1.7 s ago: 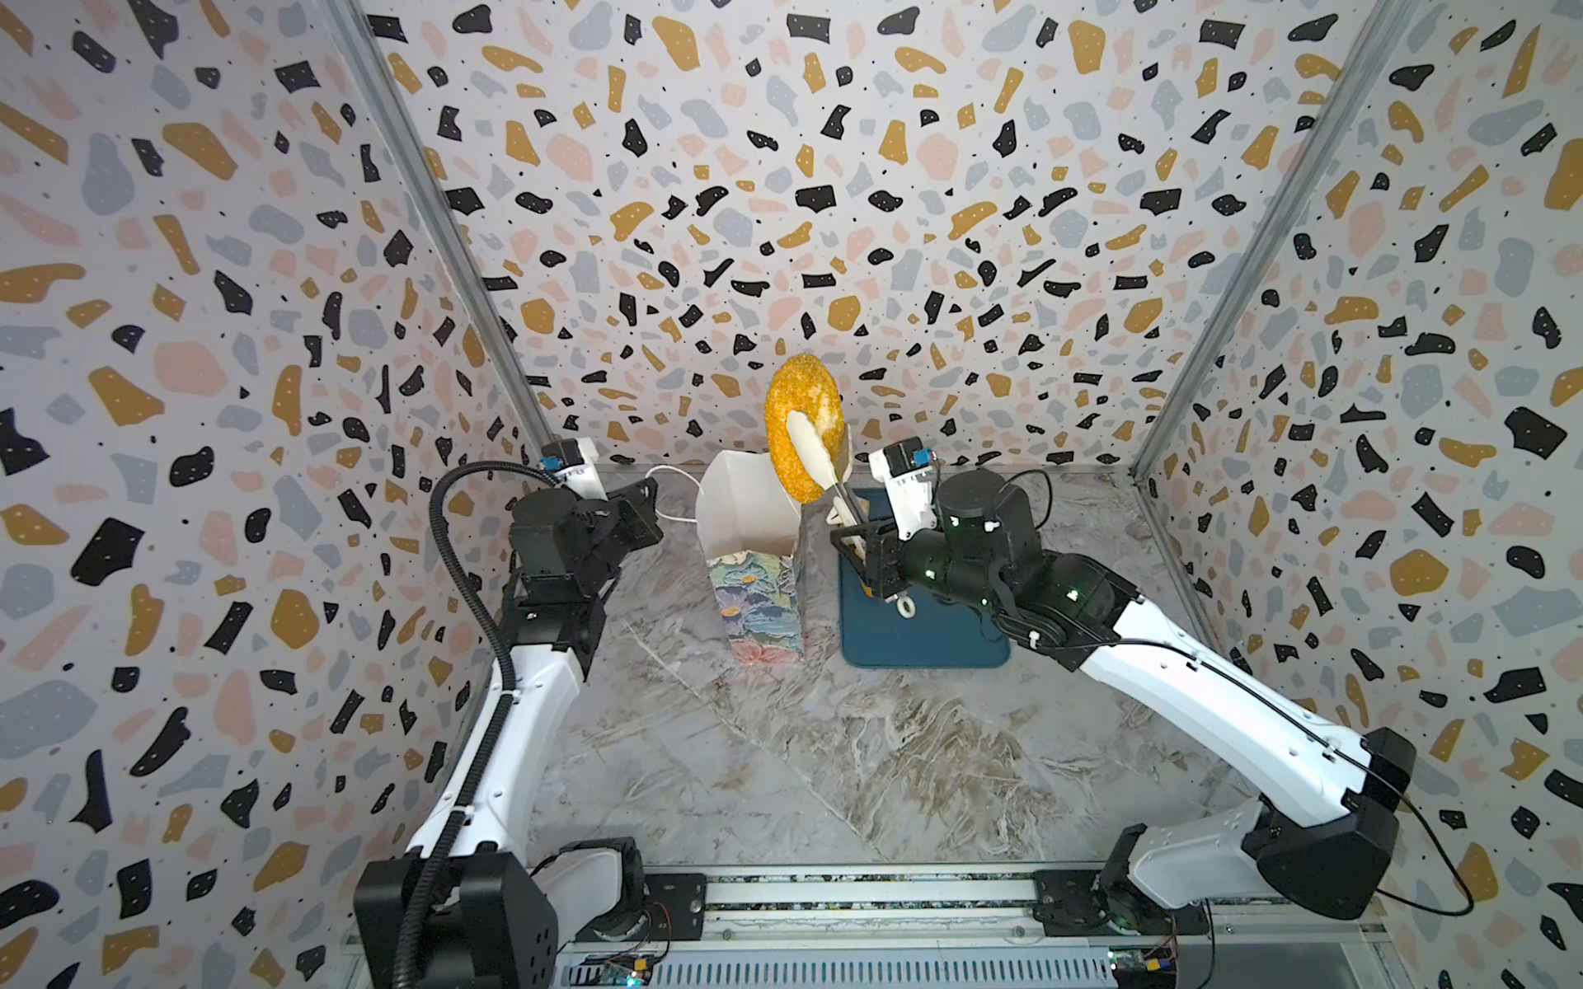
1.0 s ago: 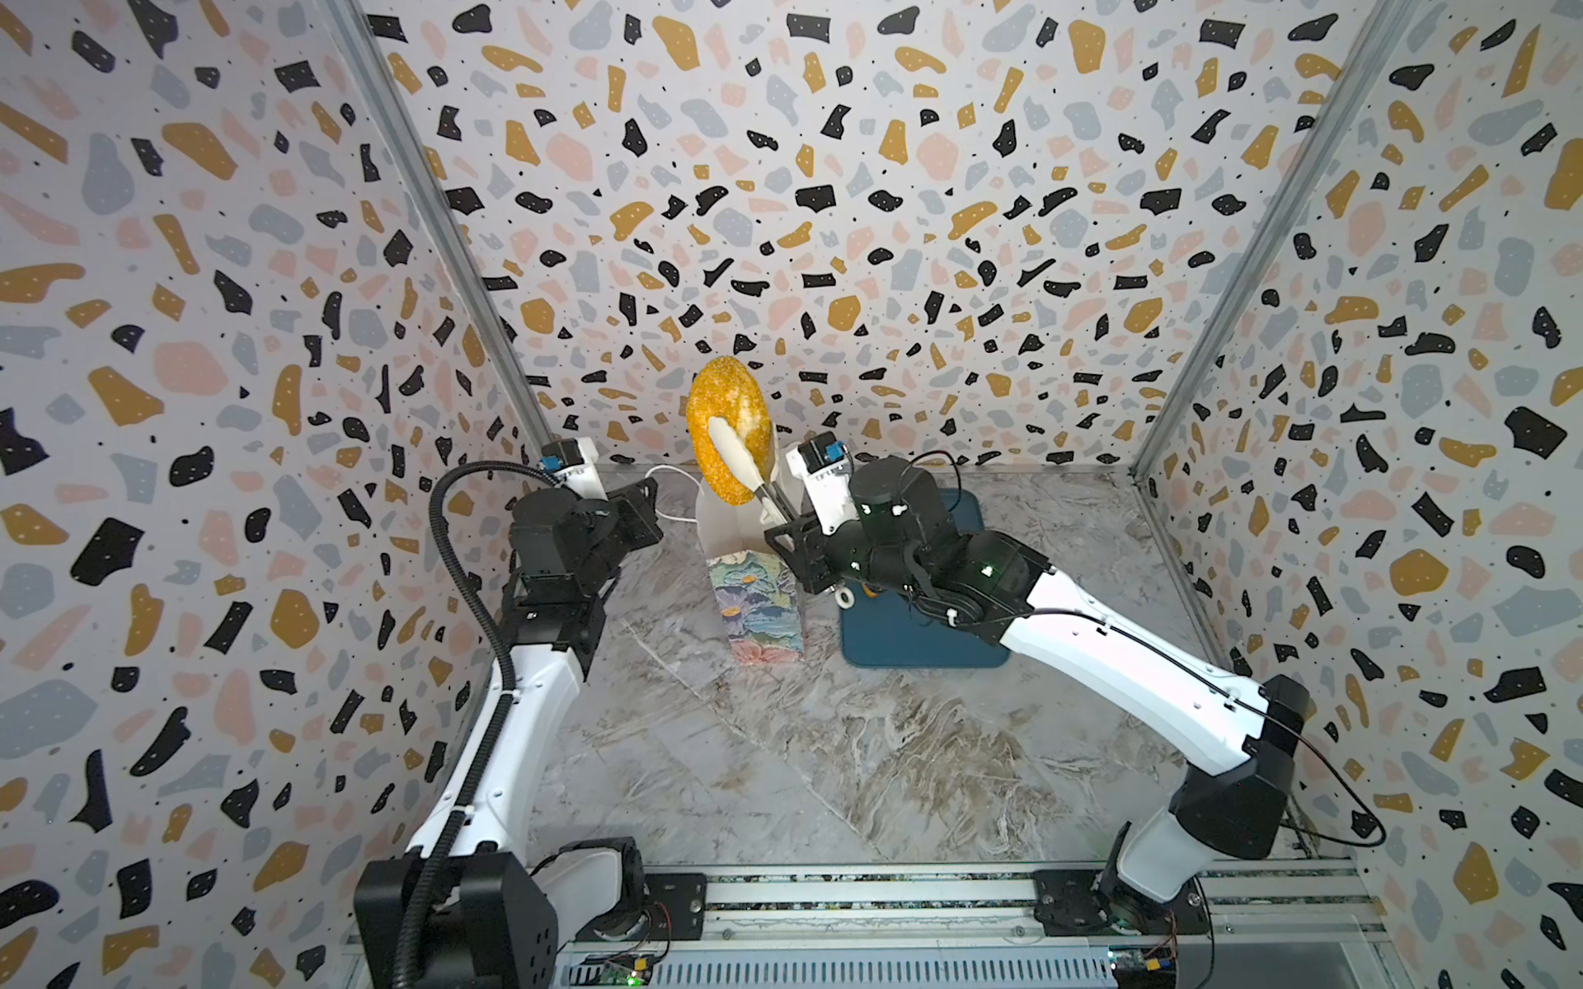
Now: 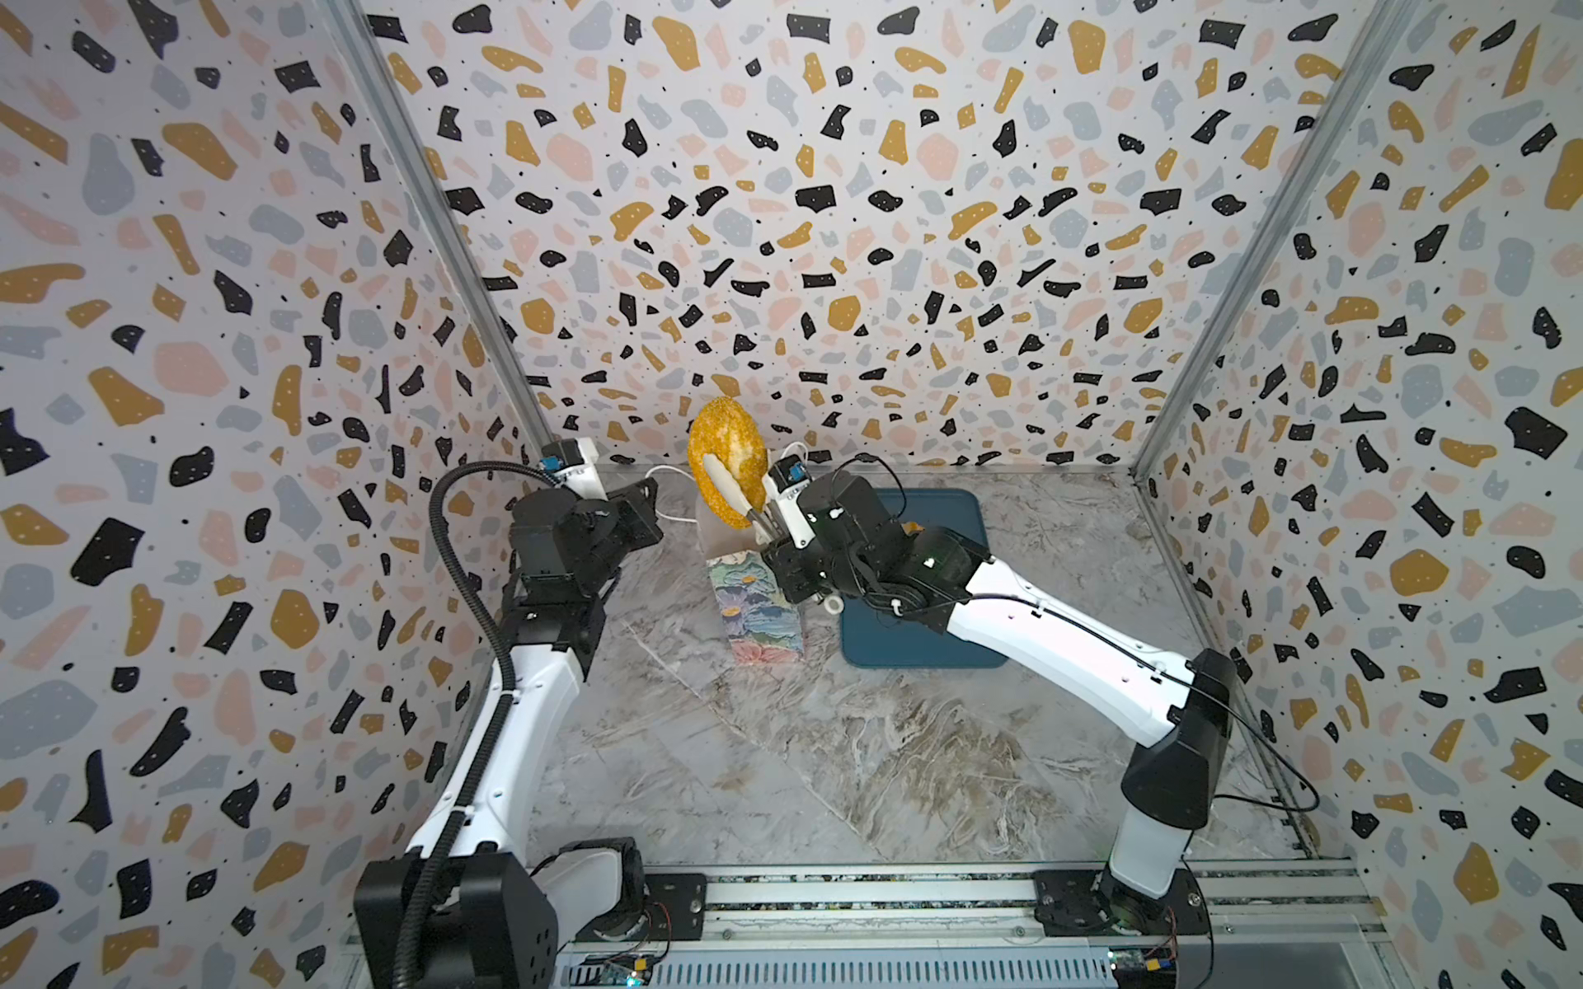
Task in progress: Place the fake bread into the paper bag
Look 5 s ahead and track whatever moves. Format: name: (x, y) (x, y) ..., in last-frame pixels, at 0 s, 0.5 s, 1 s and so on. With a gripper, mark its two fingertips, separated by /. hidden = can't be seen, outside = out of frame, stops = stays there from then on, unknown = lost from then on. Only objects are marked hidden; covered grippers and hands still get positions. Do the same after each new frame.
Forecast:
large oval bread loaf: (727, 462) (750, 508) (761, 529) stops
white-tipped tongs: (772, 529) (796, 540) (822, 538) (851, 529) (883, 532) (915, 544) (940, 565) (947, 577) (935, 592) (926, 602) (921, 604)
right gripper: (764, 554)/(791, 539) (784, 559)/(816, 544) (805, 559)/(843, 544) (831, 556)/(874, 541) (863, 559)/(910, 546) (895, 571)/(940, 561) (918, 588)/(963, 578) (925, 603)/(967, 591) (919, 618)/(959, 605) (911, 622)/(949, 610) (906, 621)/(943, 609)

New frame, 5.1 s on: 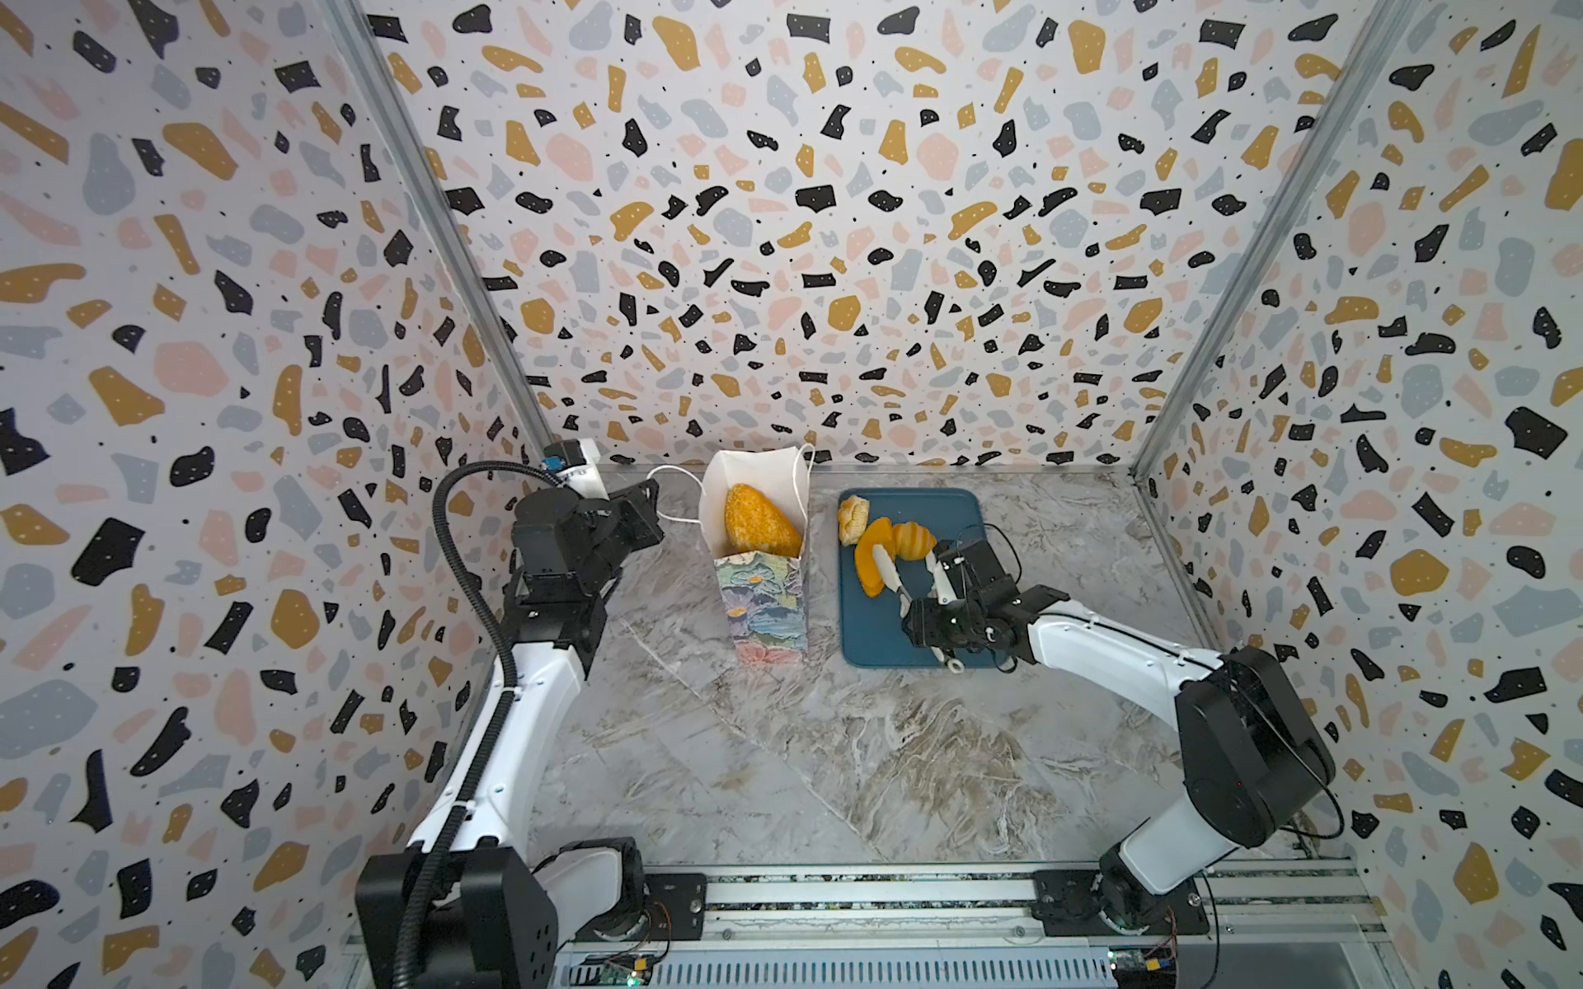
flat orange bread: (876, 556) (876, 556) (876, 556) (876, 556) (876, 556) (878, 553) (889, 543) (899, 538) (914, 543) (932, 533) (949, 520)
white-tipped tongs: (920, 603) (913, 603) (905, 601) (905, 591) (902, 590) (903, 595) (912, 586) (920, 583) (933, 592) (947, 589) (966, 583)
right gripper: (905, 621)/(942, 608) (895, 621)/(933, 608) (888, 616)/(925, 603) (888, 606)/(920, 596) (885, 604)/(917, 595) (885, 608)/(915, 600) (895, 599)/(925, 591) (902, 595)/(932, 588) (914, 605)/(946, 598) (929, 601)/(962, 596) (946, 597)/(978, 592)

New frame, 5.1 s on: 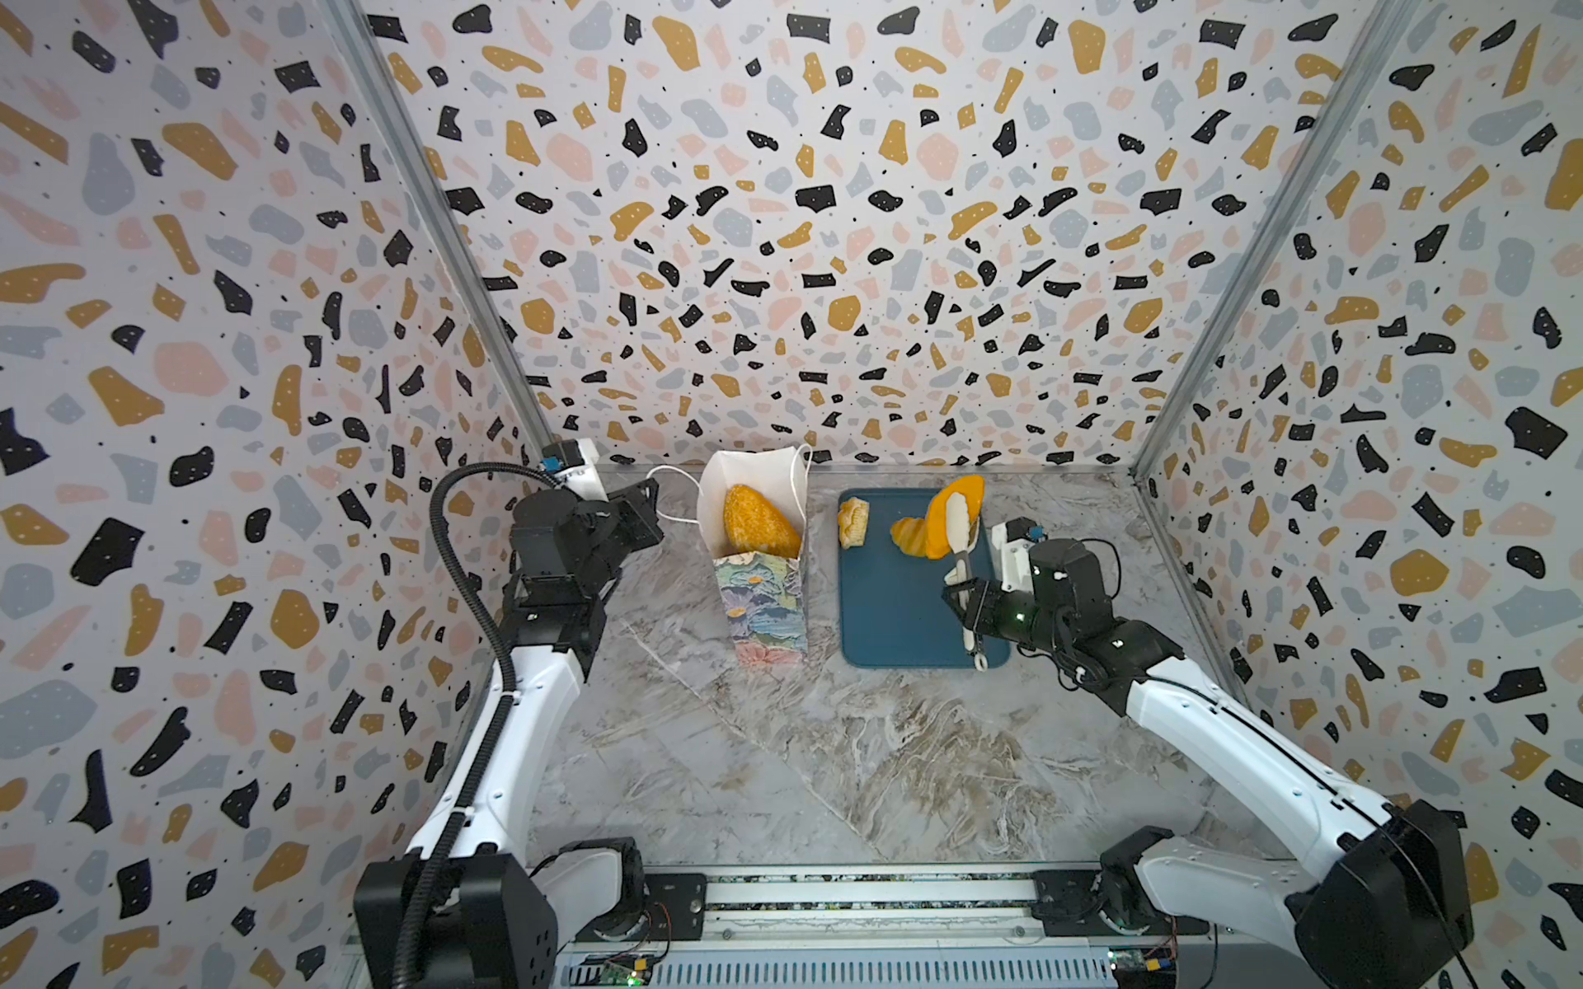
flat orange bread: (952, 517) (948, 507) (915, 490) (884, 460) (839, 448) (796, 441) (766, 462) (755, 495) (757, 527) stops
white-tipped tongs: (970, 581) (967, 573) (940, 555) (915, 539) (877, 528) (839, 522) (811, 534) (802, 545) (807, 549) (813, 548) (833, 542)
right gripper: (950, 596)/(982, 591) (945, 588)/(979, 583) (920, 573)/(955, 568) (893, 560)/(930, 552) (857, 552)/(893, 543) (821, 549)/(856, 538) (795, 560)/(829, 547) (788, 567)/(820, 554) (791, 569)/(827, 556) (795, 569)/(833, 556) (814, 569)/(854, 555)

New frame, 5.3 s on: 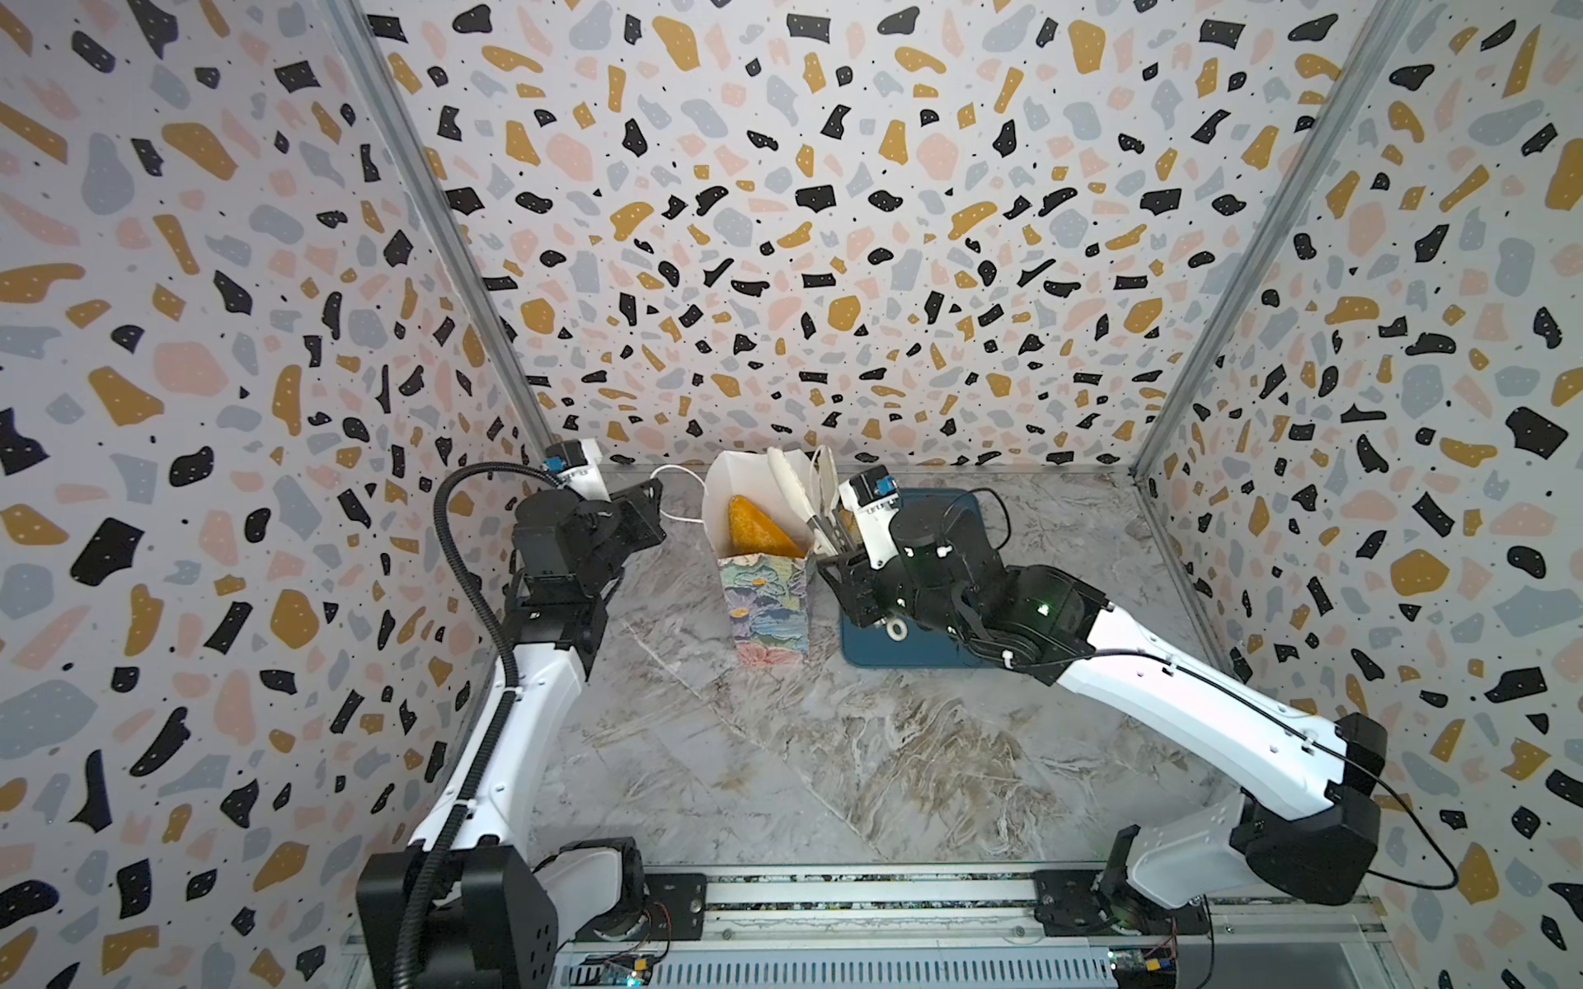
white-tipped tongs: (843, 539) (878, 546) (907, 554) (936, 561) (955, 566) stops
right gripper: (824, 569)/(866, 554) (858, 576)/(900, 561) (893, 581)/(931, 565) (927, 587)/(962, 569) (951, 591)/(982, 571) (953, 591)/(984, 571) (950, 591)/(980, 571) (947, 593)/(975, 573) (943, 584)/(970, 564) stops

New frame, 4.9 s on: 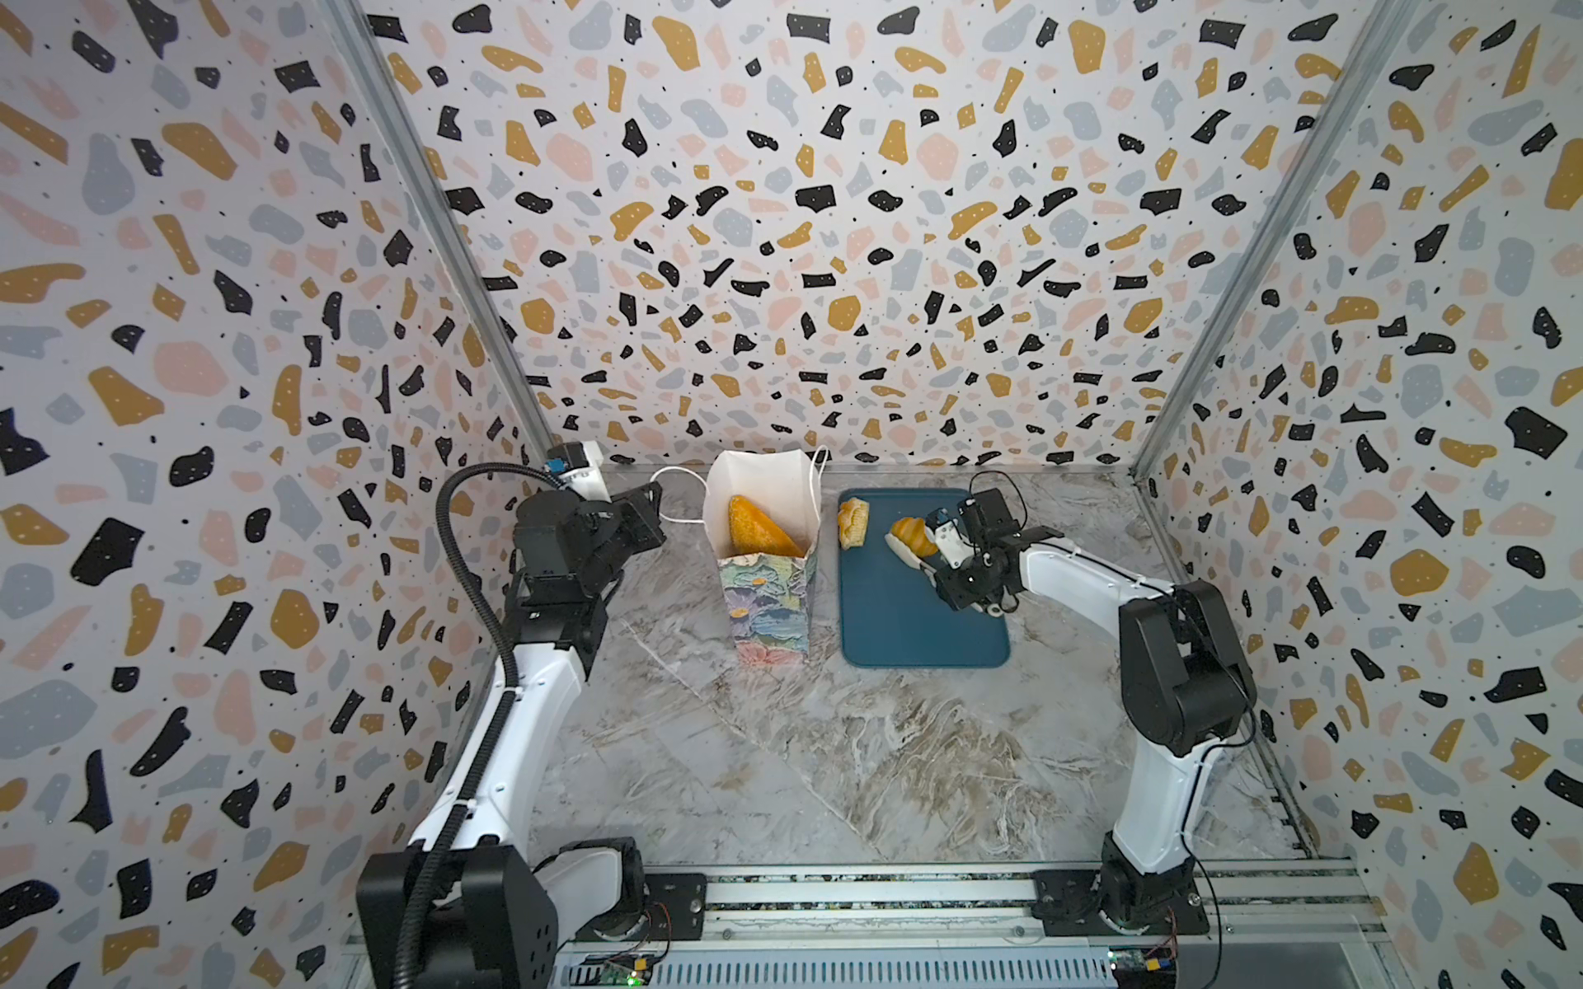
white-tipped tongs: (947, 569) (945, 571) (943, 571) (943, 571) (942, 569) (943, 571) (952, 581) (953, 586) (939, 593) stops
right gripper: (937, 581)/(965, 561) (935, 581)/(962, 561) (933, 581)/(959, 563) (933, 581)/(958, 564) (931, 579)/(956, 561) (931, 579)/(955, 563) (938, 587)/(965, 574) (939, 592)/(967, 580) (926, 603)/(955, 591) stops

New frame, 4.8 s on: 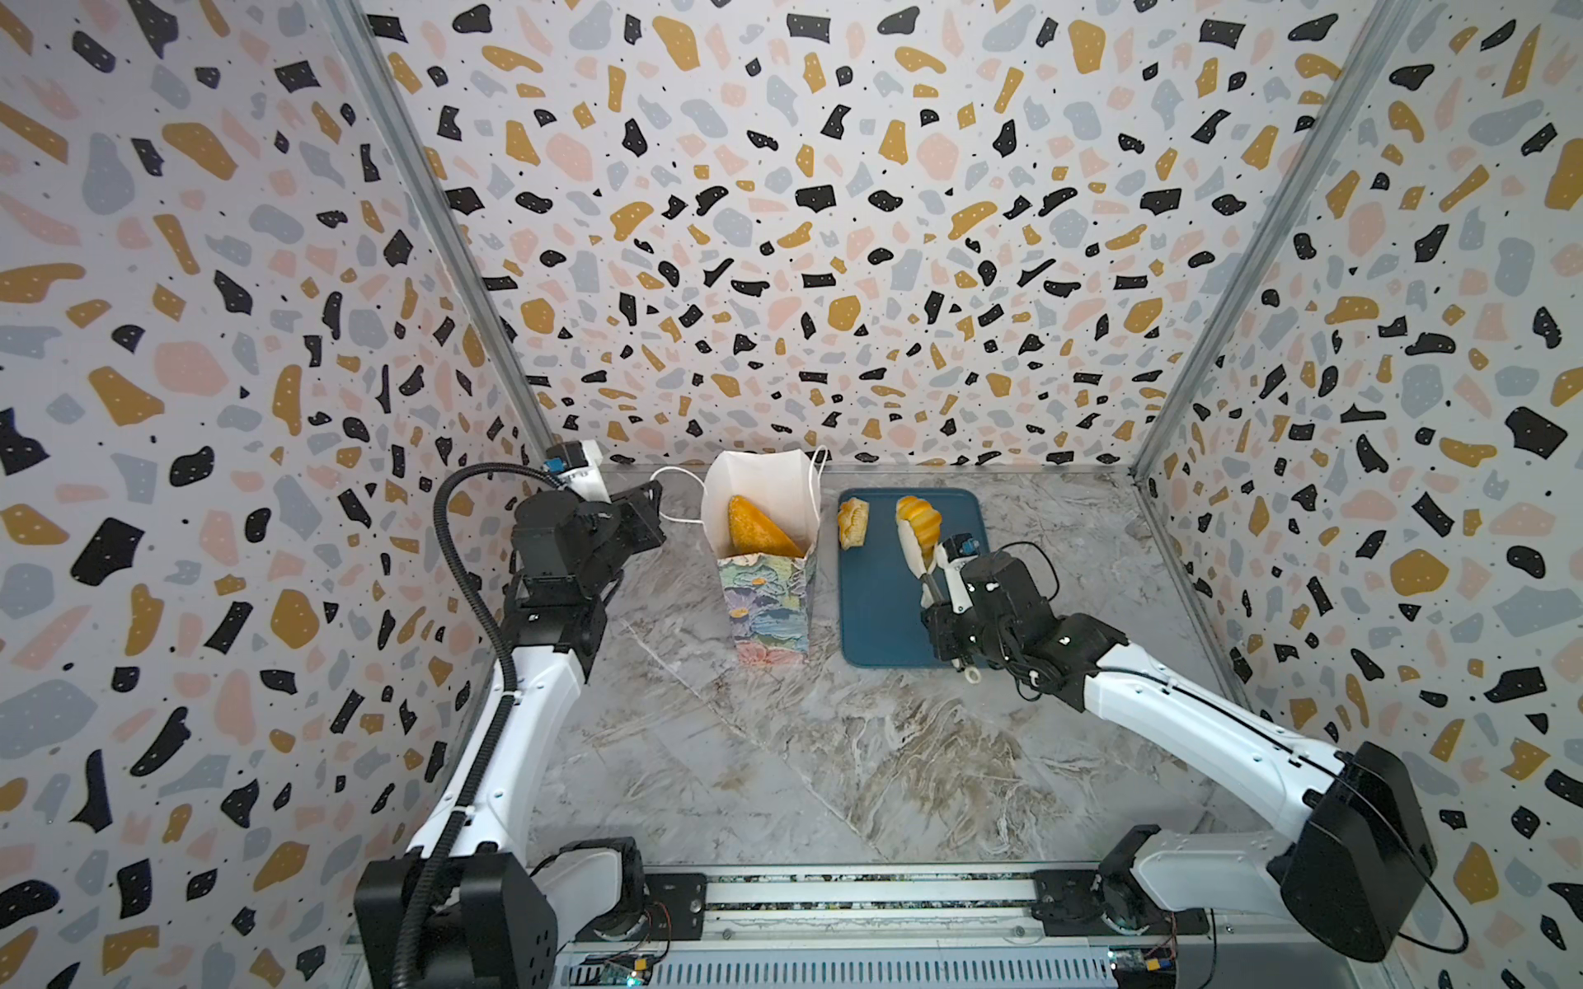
small croissant: (918, 522) (899, 499) (873, 480) (837, 470) (801, 459) (774, 468) (758, 487) (762, 497) hidden hidden hidden
white-tipped tongs: (937, 598) (924, 584) (902, 573) (871, 566) (839, 559) (816, 563) (801, 572) (803, 572) (810, 565) (837, 559) (868, 554)
right gripper: (925, 613)/(955, 601) (908, 602)/(941, 592) (886, 594)/(920, 584) (855, 588)/(888, 577) (824, 583)/(856, 571) (802, 586)/(834, 574) (789, 594)/(822, 581) (792, 595)/(825, 580) (796, 590)/(832, 573) (821, 585)/(859, 569) (851, 581)/(890, 566)

